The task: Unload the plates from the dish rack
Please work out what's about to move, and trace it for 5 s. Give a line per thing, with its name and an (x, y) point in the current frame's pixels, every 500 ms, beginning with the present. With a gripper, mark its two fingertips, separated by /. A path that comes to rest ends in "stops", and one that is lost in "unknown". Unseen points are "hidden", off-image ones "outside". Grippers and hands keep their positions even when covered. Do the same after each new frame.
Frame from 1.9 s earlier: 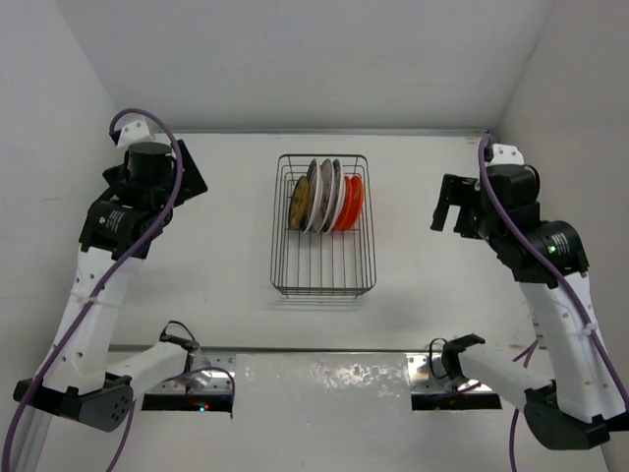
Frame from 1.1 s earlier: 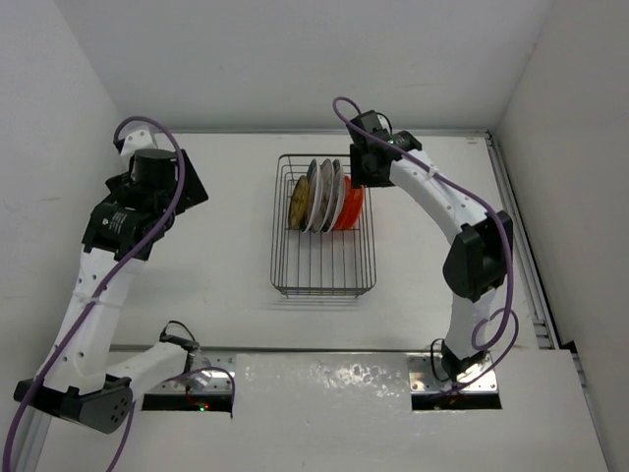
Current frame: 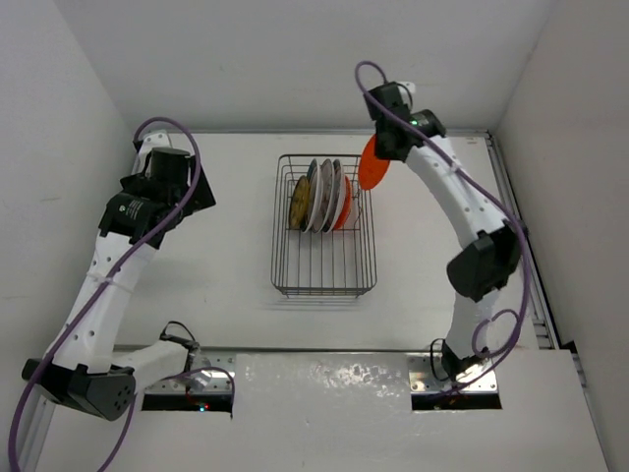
orange plate: (374, 161) (414, 206) (429, 216) stops
yellow patterned plate: (299, 203) (299, 203) (299, 203) (299, 203) (299, 203) (299, 202) (298, 193) (283, 163) hidden (374, 206) (382, 205)
robot's left gripper: (159, 209)/(202, 195) (181, 203)/(222, 192) (237, 208)/(273, 203) (276, 197)/(298, 192) (297, 195)/(308, 192) (306, 190)/(307, 190) (302, 178)/(303, 177) (289, 152)/(291, 152) (358, 219)/(359, 221) (373, 237)/(374, 239) (375, 220)/(390, 252)
robot's right gripper: (394, 152)/(396, 152) (446, 220)/(447, 221) (435, 212)/(454, 238) (432, 220)/(456, 246) (426, 241)/(455, 264) (426, 243)/(454, 265) (426, 245)/(455, 267) (428, 198)/(456, 222) (390, 151)/(418, 174) (390, 205)/(410, 218) (389, 215)/(390, 216)

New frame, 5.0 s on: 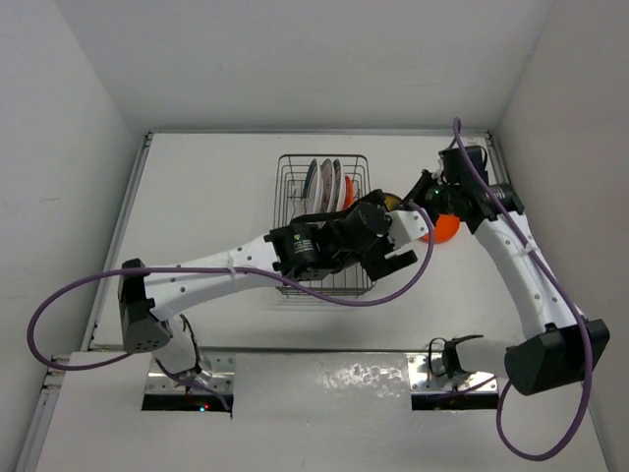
yellow patterned plate: (382, 205) (437, 210) (434, 215) stops
orange plate: (343, 203) (343, 203) (343, 203) (343, 203) (343, 203) (343, 203) (343, 203) (343, 203) (343, 203) (349, 175) (395, 174)
robot's left gripper: (372, 215)/(392, 254) (309, 185)/(350, 203) (287, 189)/(329, 199) (294, 177)/(337, 187) (289, 179)/(331, 185) (273, 184)/(316, 185) (272, 188)/(314, 191) stops
robot's right gripper: (391, 214)/(392, 215) (452, 216)/(453, 218) (448, 218)/(451, 223) (432, 208)/(453, 233) (403, 205)/(433, 223) (361, 177)/(371, 179) (354, 186)/(364, 187) (353, 183)/(363, 184) (350, 193)/(355, 194) (359, 169)/(362, 169) (403, 166)/(404, 166)

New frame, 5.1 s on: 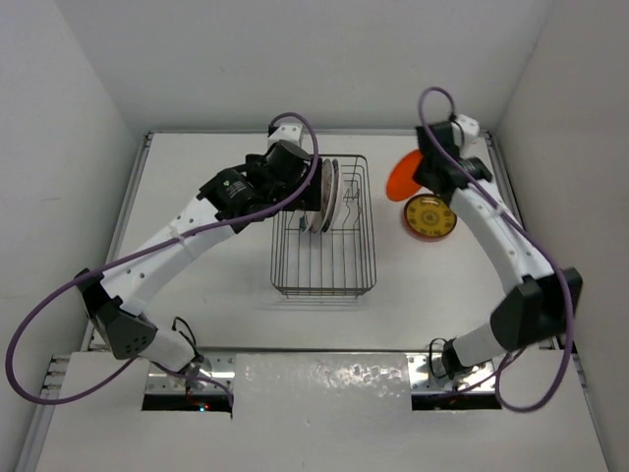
orange plate: (406, 175) (432, 210) stops
white plate with green rim: (312, 196) (312, 196) (312, 196) (312, 196) (312, 196) (311, 194) (296, 173) (241, 154) (195, 196) (198, 205) (196, 205)
robot's left gripper: (272, 192)/(314, 195) (279, 196)/(320, 203) (277, 201)/(317, 208) (289, 177)/(325, 181) (298, 173)/(320, 171) (314, 181)/(320, 180) (316, 152)/(318, 152) (244, 128)/(246, 127) (209, 185)/(214, 184) (217, 162)/(249, 149) (325, 155)/(347, 151)
robot's right gripper: (427, 175)/(429, 175) (455, 224)/(456, 225) (440, 219)/(449, 231) (437, 208)/(463, 232) (402, 218)/(434, 234) (403, 225)/(435, 240) (404, 217)/(437, 232) (402, 216)/(435, 230) (398, 222)/(431, 236) (400, 223)/(433, 236) (405, 228)/(439, 240)

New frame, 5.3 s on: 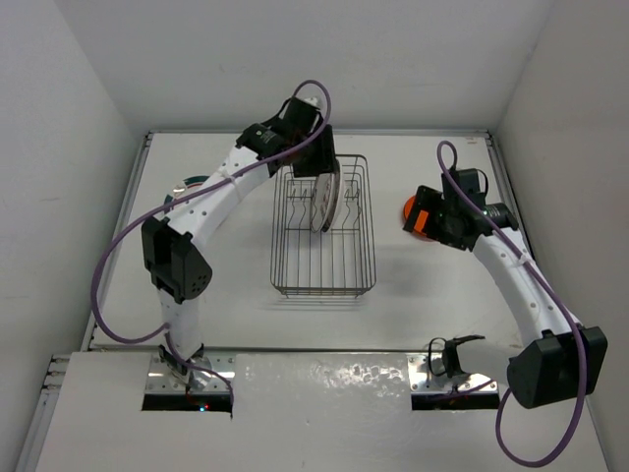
white plate with red pattern: (322, 196) (322, 196) (322, 195) (301, 161) (244, 173) (191, 194) (197, 201) (192, 204) stops
white plate with green rim: (332, 196) (332, 196) (332, 196) (330, 195) (329, 195) (329, 195) (329, 195) (329, 195) (329, 195) (329, 195) (331, 170)
robot's left gripper: (321, 174)/(338, 172) (323, 188)/(334, 187) (332, 186)/(334, 186) (315, 157)/(317, 157) (215, 121)/(217, 120) (207, 171)/(209, 171) (199, 172)/(227, 164) (310, 136)/(338, 125) (335, 171)/(350, 165) (338, 188)/(343, 187) (340, 165)/(342, 164)

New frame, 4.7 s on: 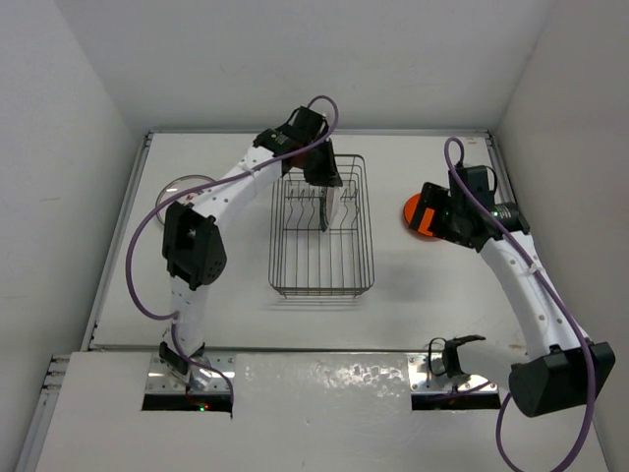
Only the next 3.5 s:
white plate with green rim: (329, 195) (331, 158) (207, 151) (184, 189) (183, 195) (187, 203) stops
robot's left gripper: (339, 185)/(341, 185) (331, 147)/(333, 146) (216, 135)/(218, 134) (196, 175)/(198, 174) (197, 180)/(203, 178) (181, 180)/(216, 170) (173, 201)/(209, 184) (156, 227)/(195, 211)
robot's right gripper: (413, 225)/(449, 237) (414, 227)/(451, 239) (414, 227)/(451, 238) (410, 229)/(446, 241) (408, 231)/(444, 242) (408, 227)/(445, 237) (435, 209)/(477, 216) (465, 244)/(513, 249)

